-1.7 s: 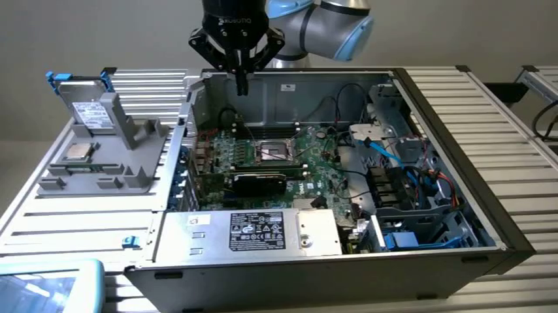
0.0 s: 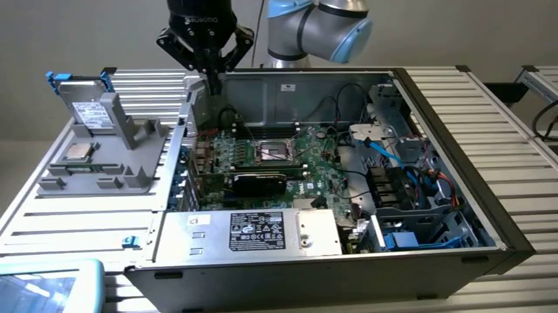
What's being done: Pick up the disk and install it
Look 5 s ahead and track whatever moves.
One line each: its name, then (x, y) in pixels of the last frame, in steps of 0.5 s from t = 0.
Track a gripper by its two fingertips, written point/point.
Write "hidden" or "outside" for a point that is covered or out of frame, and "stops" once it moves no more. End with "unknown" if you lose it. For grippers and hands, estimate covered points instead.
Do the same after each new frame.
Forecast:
gripper: (218, 93)/(218, 93) (204, 93)/(203, 93) (188, 92)/(188, 92) (173, 92)/(173, 92) (159, 92)/(158, 92) (144, 93)/(143, 93) (129, 93)/(128, 93) (122, 89)/(122, 89) (126, 82)/(126, 82) (125, 80)/(125, 80) (116, 80)/(116, 80)

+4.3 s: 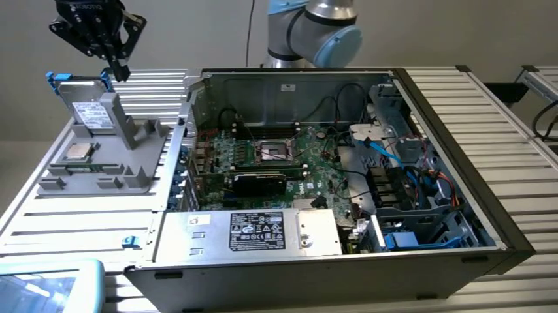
gripper: (127, 81)/(127, 81) (120, 80)/(120, 80) (110, 79)/(110, 79) (105, 78)/(105, 78) (103, 77)/(103, 77) (91, 77)/(90, 77) (85, 76)/(85, 76) (81, 72)/(81, 72) (76, 68)/(75, 68) (67, 66)/(67, 66) (60, 63)/(60, 63)

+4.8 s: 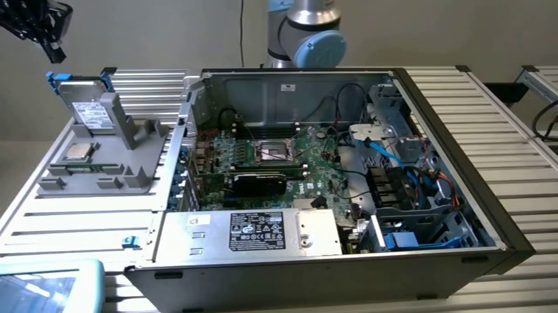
gripper: (62, 64)/(62, 64) (59, 61)/(59, 61) (57, 58)/(57, 58) stops

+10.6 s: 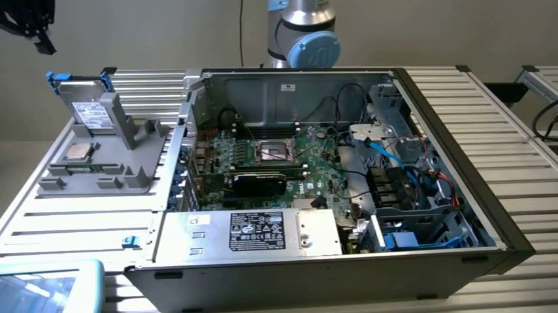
gripper: (52, 57)/(52, 57) (53, 57)/(52, 57) (53, 57)/(53, 57) (53, 57)/(53, 57) (56, 55)/(50, 60) (59, 52)/(47, 63) (61, 54)/(48, 66) (62, 58)/(51, 70) (64, 62)/(54, 74) (65, 67)/(56, 79) (69, 71)/(59, 83)

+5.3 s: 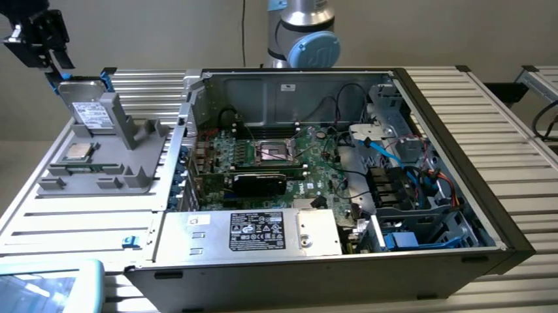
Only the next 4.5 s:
gripper: (71, 73)/(61, 86) (73, 77)/(64, 89) (75, 80)/(66, 92) (77, 83)/(69, 96) (80, 87)/(71, 99) (81, 89)/(72, 101) stops

